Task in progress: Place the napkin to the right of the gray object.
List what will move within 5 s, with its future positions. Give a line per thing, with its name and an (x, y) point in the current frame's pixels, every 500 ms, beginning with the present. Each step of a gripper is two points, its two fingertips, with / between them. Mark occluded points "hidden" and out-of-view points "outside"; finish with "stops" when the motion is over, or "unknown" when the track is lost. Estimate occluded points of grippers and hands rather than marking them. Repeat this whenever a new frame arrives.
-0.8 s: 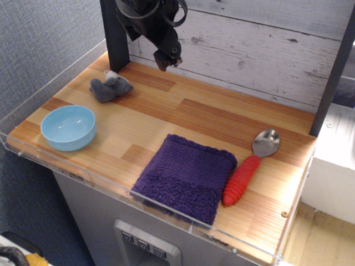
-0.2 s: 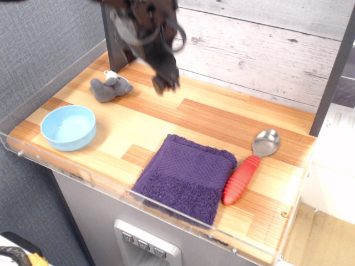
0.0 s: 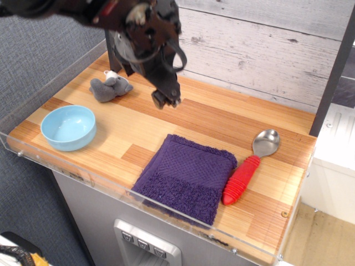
purple napkin: (185, 178) (185, 178) (185, 178) (189, 175) (193, 165) (188, 140) (184, 110) (186, 99) (181, 106) (178, 110) (178, 111)
black robot gripper: (129, 75)/(159, 108) (135, 112)/(169, 139) (141, 145)/(178, 168) (153, 161)/(187, 185) (163, 160)/(193, 185) (160, 135)/(189, 156) (159, 106)/(186, 123) (161, 95)/(188, 111) (155, 101)/(181, 119) (150, 90)/(178, 109) (148, 64)/(178, 86)

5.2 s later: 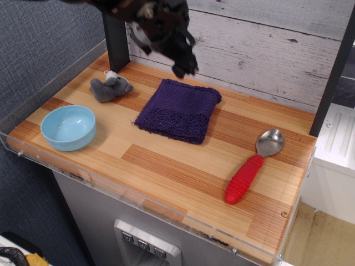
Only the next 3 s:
black robot gripper: (147, 54)/(179, 77) (129, 24)/(165, 50) (137, 28)/(172, 58) (137, 30)/(171, 65) stops

